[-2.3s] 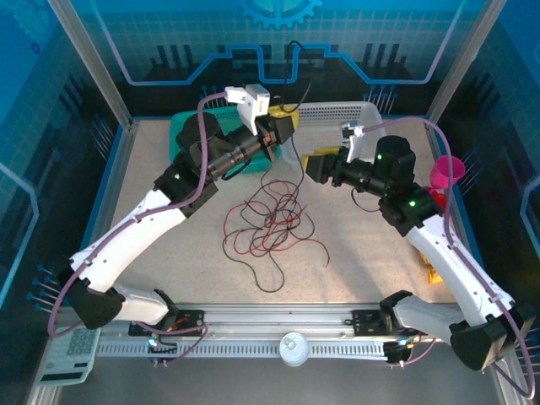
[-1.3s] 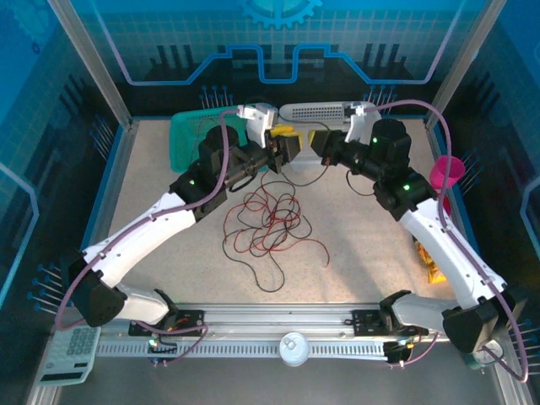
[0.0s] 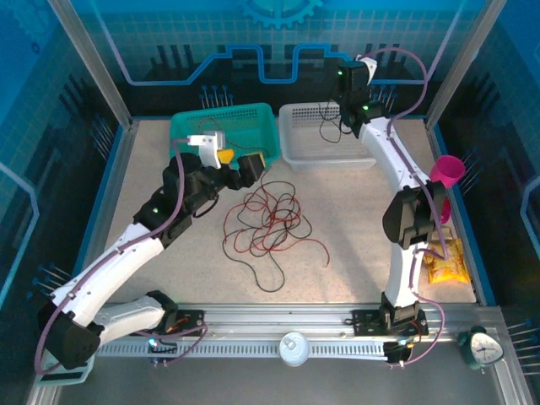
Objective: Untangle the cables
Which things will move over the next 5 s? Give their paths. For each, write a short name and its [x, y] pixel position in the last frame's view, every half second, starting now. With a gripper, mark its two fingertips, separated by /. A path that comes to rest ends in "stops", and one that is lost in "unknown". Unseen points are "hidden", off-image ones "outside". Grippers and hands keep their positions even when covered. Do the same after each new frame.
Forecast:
black cable: [332, 123] [327, 131] [322, 139] [320, 143] stops
black cable: [267, 204] [267, 204] [267, 204] [267, 204] [267, 203] [267, 202] [269, 196] [273, 188] [275, 179] [277, 174] [278, 167]
robot's left gripper: [233, 152]/[260, 155] [238, 155]/[264, 157] [239, 156]/[266, 157] [229, 192]/[256, 190] [230, 218]/[251, 212] [242, 221]/[254, 217] [258, 192]/[258, 192] [266, 178]/[267, 178] [267, 172]/[267, 172] [268, 167]/[268, 167] [266, 165]/[266, 165]
robot's right gripper: [347, 87]/[348, 87] [322, 112]/[343, 118] [332, 116]/[355, 125] [286, 180]/[307, 181] [282, 197]/[302, 197] [283, 196]/[303, 195] [280, 194]/[300, 191] [269, 190]/[286, 182] [288, 179]/[308, 175] [282, 178]/[302, 174] [289, 166]/[293, 165]

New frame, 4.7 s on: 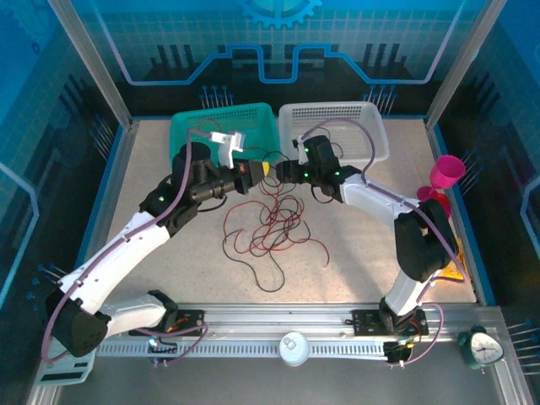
black cable: [278, 171] [278, 161] [281, 146] [289, 132] [298, 118] [311, 106] [320, 125] stops
robot's left gripper: [267, 166]/[268, 166] [265, 168]/[265, 168] [258, 167]/[259, 167] [248, 165]/[269, 165] [234, 169]/[260, 166] [232, 170]/[258, 168] [234, 178]/[260, 175] [231, 187]/[258, 184] [229, 206]/[257, 204] stops
robot's right gripper: [280, 170]/[298, 167] [293, 157]/[293, 157] [295, 146]/[296, 146] [306, 134]/[306, 134] [329, 110]/[330, 111] [339, 97]/[340, 97] [332, 129]/[356, 135] [303, 152]/[322, 154] [295, 212]/[311, 211] [292, 223]/[303, 223] [295, 223]/[296, 223]

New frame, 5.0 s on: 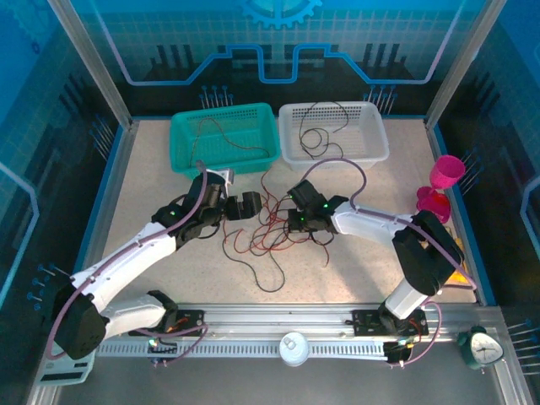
black cable: [273, 230] [278, 219] [281, 197] [284, 184] [285, 171] [287, 158] [287, 150] [284, 147] [288, 144] stops
red cable: [271, 227] [277, 220] [272, 209] [268, 206] [267, 206] [267, 206] [269, 208] [273, 212] stops
black cable: [262, 256] [268, 249] stops
robot's left gripper: [230, 203]/[257, 201] [230, 202]/[257, 200] [237, 194]/[263, 194] [252, 170]/[273, 175] [270, 169]/[286, 173] [286, 174]/[286, 174] [279, 152]/[280, 152] [272, 146]/[272, 146] [271, 146]/[271, 146] [273, 147]/[274, 147] [278, 150]/[279, 150]
robot's right gripper: [295, 223]/[296, 223] [292, 182]/[293, 182] [290, 151]/[291, 150] [287, 141]/[288, 140] [286, 122]/[287, 122] [293, 112]/[293, 112] [310, 138]/[310, 138] [306, 160]/[321, 162] [314, 160]/[330, 164] [294, 151]/[304, 163] [289, 142]/[297, 156]

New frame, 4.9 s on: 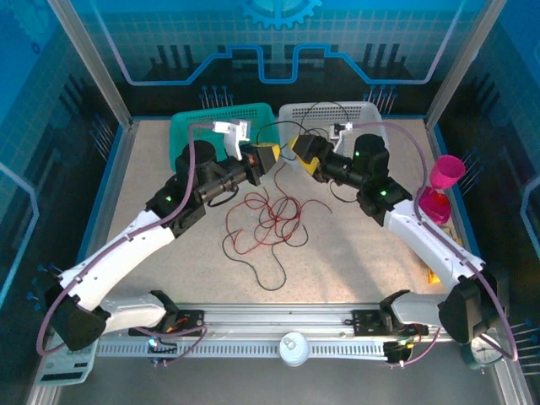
black cable: [288, 140] [288, 142] [289, 140] [303, 128] [325, 116] [332, 127] [340, 137] [342, 143] stops
robot's left gripper: [278, 148]/[278, 148] [281, 152]/[282, 153] [285, 157]/[286, 158] [274, 159]/[296, 165] [253, 165]/[277, 169] [250, 166]/[275, 169] [250, 169]/[276, 173] [244, 179]/[271, 181] [239, 192]/[266, 193] stops
robot's right gripper: [290, 144]/[298, 158] [289, 140]/[296, 154] [292, 140]/[294, 144] [310, 117]/[311, 118] [336, 94]/[337, 95] [331, 127]/[332, 129] [329, 113]/[344, 128] [312, 127]/[331, 138] [311, 197]/[325, 204] [302, 204]/[312, 210] [302, 201]/[304, 202]

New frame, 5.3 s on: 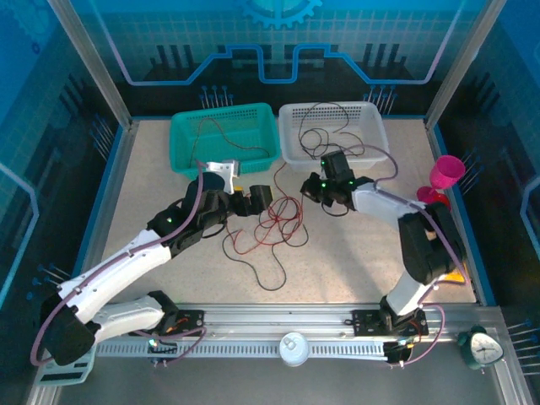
red cable: [275, 210] [284, 185] [288, 178] [292, 171] [295, 164] [295, 166] [278, 166] [296, 177] [290, 189] [278, 141] [262, 122]
robot's left gripper: [243, 190]/[269, 190] [254, 186]/[279, 191] [275, 182]/[294, 191] [286, 178]/[299, 184] [293, 180]/[293, 180] [281, 166]/[296, 176] [291, 156]/[304, 169] [301, 173]/[301, 174] [285, 162]/[285, 162] [265, 124]/[266, 124] [255, 75]/[255, 75]
robot's right gripper: [303, 191]/[303, 192] [295, 148]/[295, 148] [283, 123]/[284, 124] [281, 109]/[281, 109] [310, 103]/[311, 103] [310, 114]/[310, 114] [286, 112]/[286, 112] [296, 105]/[296, 105] [312, 150]/[312, 150] [316, 160]/[331, 166] [332, 163]/[352, 169]

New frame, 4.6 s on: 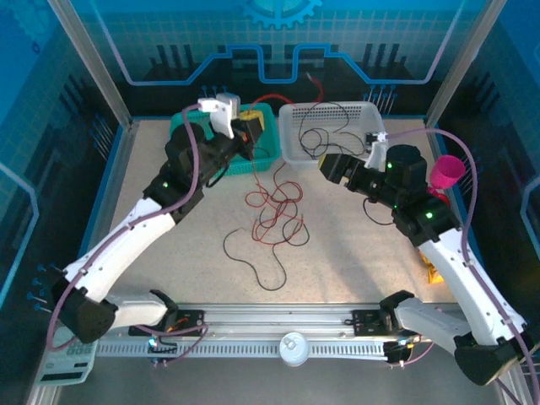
red cable: [276, 128] [258, 121] [241, 113] [231, 117] [226, 128] [220, 140] stops
red cable: [276, 206] [276, 206] [276, 206] [276, 206] [276, 206] [276, 206] [276, 206] [276, 206] [275, 207] [273, 203] [273, 193]
robot's left gripper: [260, 114]/[261, 115] [253, 67]/[253, 67] [240, 67]/[241, 67] [214, 109]/[214, 110] [208, 132]/[218, 133] [188, 120]/[218, 122] [199, 120]/[229, 121] [215, 175]/[242, 172] [212, 172]/[238, 169] [212, 170]/[238, 167] [218, 172]/[243, 168]
robot's right gripper: [322, 160]/[339, 166] [331, 165]/[351, 171] [331, 174]/[352, 179] [328, 170]/[347, 175] [320, 170]/[340, 176] [313, 169]/[333, 174] [288, 194]/[308, 196] [276, 216]/[291, 220] [267, 210]/[278, 214] [270, 209]/[271, 209] [274, 157]/[274, 157]

